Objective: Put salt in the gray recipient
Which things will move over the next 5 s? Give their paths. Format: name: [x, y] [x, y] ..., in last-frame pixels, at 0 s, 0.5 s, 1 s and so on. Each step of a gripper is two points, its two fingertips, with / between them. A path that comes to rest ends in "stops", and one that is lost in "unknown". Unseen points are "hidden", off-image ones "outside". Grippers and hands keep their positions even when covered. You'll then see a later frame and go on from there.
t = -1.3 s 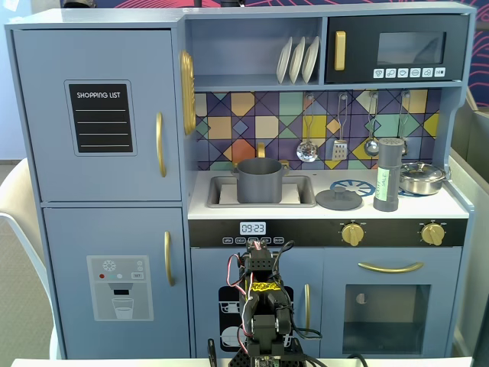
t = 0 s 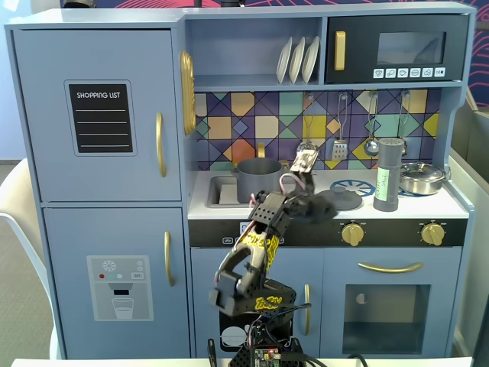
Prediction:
gray salt shaker with green label: [388, 175] [388, 175] [388, 175] [388, 175] [374, 152] [359, 129] [293, 128] [245, 131] stops
black robot gripper: [307, 199]/[336, 210] [331, 191]/[360, 199] [355, 182]/[384, 187] [379, 174]/[408, 175] [364, 149]/[389, 156] [348, 124]/[371, 137] [292, 119]/[295, 137] [252, 120]/[240, 141] stops

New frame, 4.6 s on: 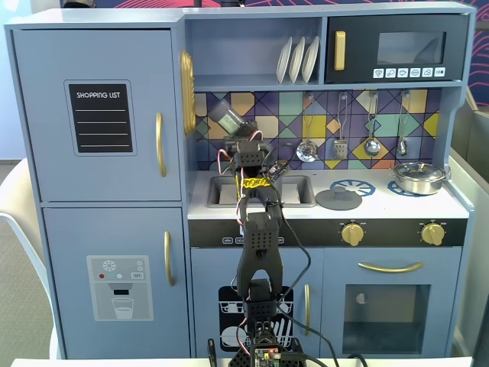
gray salt shaker with green label: [244, 133] [245, 130] [278, 128] [349, 130] [387, 157] [386, 163] [385, 167] [387, 170] [389, 174] stops
black robot gripper: [253, 122]/[235, 142] [255, 119]/[237, 140] [285, 116]/[273, 138] [344, 119]/[358, 139] [378, 152]/[404, 157] [377, 158]/[404, 159] [375, 161]/[402, 162] [377, 166]/[405, 166] [379, 171]/[407, 170] [352, 186]/[375, 185] [305, 207]/[320, 206]

